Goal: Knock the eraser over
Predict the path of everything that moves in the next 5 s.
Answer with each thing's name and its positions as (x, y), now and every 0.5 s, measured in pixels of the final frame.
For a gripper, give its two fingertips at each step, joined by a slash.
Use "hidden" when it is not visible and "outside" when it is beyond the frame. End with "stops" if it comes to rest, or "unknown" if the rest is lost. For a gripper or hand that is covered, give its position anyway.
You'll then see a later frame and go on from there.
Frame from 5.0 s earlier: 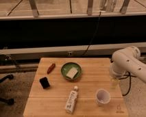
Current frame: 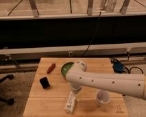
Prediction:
white plastic bottle: (72, 100) (72, 100) (73, 100) (74, 100) (74, 100) (75, 100) (75, 100) (76, 100) (76, 100) stops
robot's right gripper: (78, 98)/(68, 84) (72, 96)/(69, 90) (68, 96)/(67, 95) (66, 98)/(65, 97) (65, 99)/(65, 98) (65, 101)/(64, 100) (64, 101)/(63, 101) (62, 102)/(62, 101) (60, 101)/(59, 101) (58, 100)/(57, 100) (55, 99)/(55, 98)

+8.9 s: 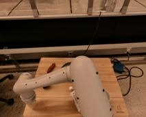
black eraser: (45, 83) (45, 83) (45, 83) (45, 83) hidden (45, 83) (45, 83) (45, 83) (43, 83) (39, 83) (38, 83)
robot's right gripper: (30, 107)/(29, 107) (27, 110)/(26, 109) (26, 112)/(25, 111) (29, 109)/(28, 108) (41, 98)/(40, 97) (53, 88)/(52, 87) (59, 86)/(58, 85) (53, 84)/(52, 83) (48, 80)/(47, 80) (40, 80)/(39, 79) (36, 82)/(35, 82)

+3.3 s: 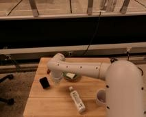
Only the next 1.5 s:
black eraser: (45, 83) (45, 83) (40, 83) (38, 83)
robot's right gripper: (55, 85)/(55, 85) (50, 82)/(50, 81) (44, 79)/(43, 79) (37, 81)/(36, 81)

